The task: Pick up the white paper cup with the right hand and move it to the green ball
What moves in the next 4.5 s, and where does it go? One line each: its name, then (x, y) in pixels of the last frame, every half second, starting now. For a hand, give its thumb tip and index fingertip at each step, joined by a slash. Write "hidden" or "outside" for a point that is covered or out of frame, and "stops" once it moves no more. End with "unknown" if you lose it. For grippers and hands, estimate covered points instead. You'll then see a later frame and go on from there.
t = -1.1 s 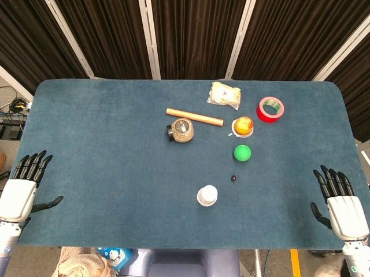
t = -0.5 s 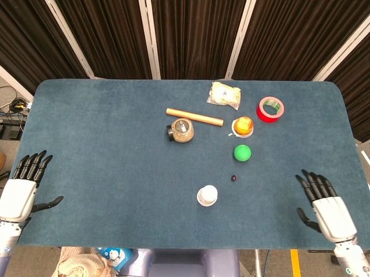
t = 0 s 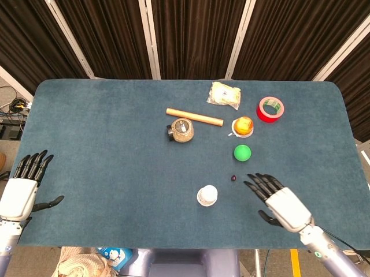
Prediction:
white paper cup: (208, 196) (208, 196) (208, 196) (208, 196) (208, 197) (209, 193) (223, 179) (233, 176) (236, 176) (238, 177)
right robot hand: (260, 212)/(245, 182) (238, 215)/(219, 188) (226, 212)/(208, 186) (219, 209)/(201, 185) (217, 204)/(203, 188) (217, 200)/(204, 184) (230, 187)/(218, 170) (239, 183)/(229, 166) (245, 184)/(235, 164) (250, 185)/(238, 160)

